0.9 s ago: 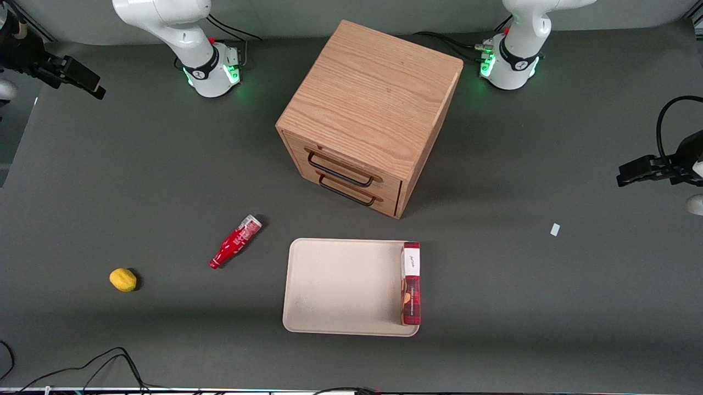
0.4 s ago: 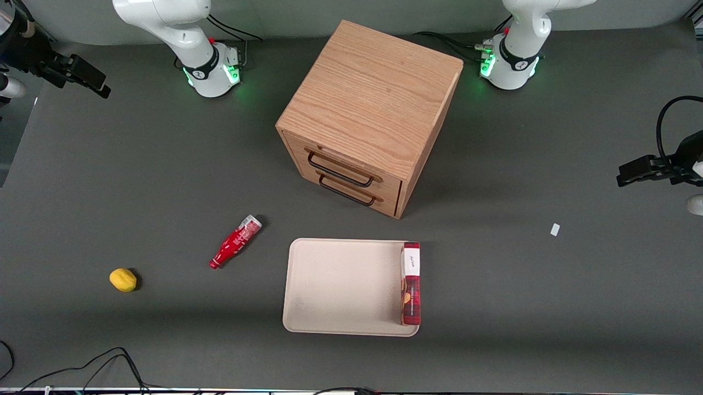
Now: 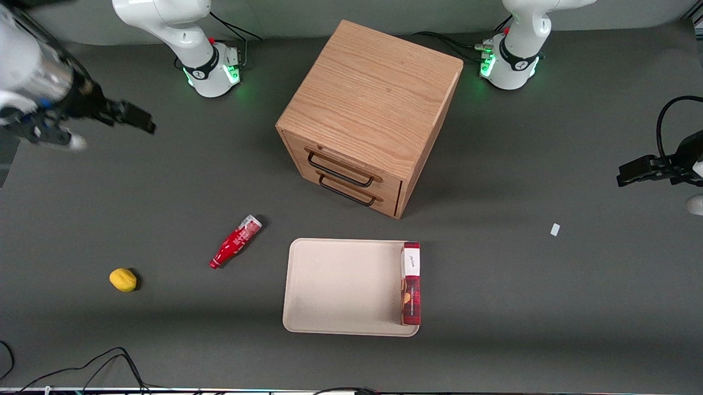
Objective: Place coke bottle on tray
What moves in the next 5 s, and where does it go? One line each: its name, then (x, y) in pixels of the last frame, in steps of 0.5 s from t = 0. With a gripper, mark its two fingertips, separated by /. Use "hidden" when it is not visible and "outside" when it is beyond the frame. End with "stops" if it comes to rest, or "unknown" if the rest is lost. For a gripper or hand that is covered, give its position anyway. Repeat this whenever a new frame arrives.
red coke bottle: (236, 241) (236, 241) (236, 241) (236, 241) (237, 241) (241, 241) (245, 240) (269, 256) (302, 279) (305, 281) (307, 283)
gripper: (116, 122)/(153, 129) (204, 201)/(230, 219) (223, 225)/(244, 244) (231, 229)/(251, 246) (238, 234)/(249, 244) (219, 233)/(234, 241) (217, 228)/(237, 232) (276, 255)/(294, 258) (301, 272)/(317, 274) (299, 275)/(316, 277) (288, 277)/(315, 281)

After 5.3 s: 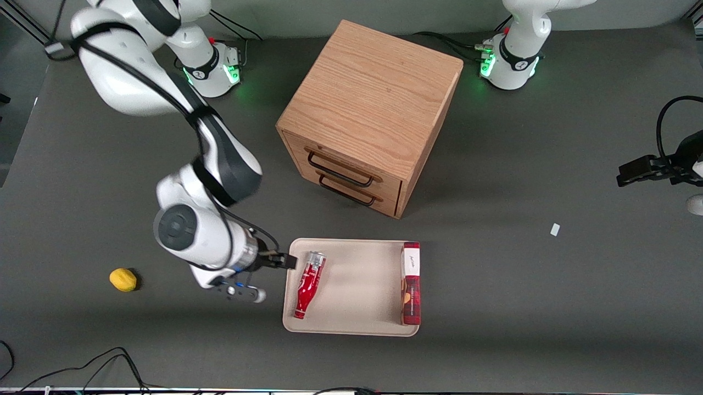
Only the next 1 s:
gripper: (261, 262)/(293, 266) (157, 206)/(196, 215) (86, 130)/(128, 139)

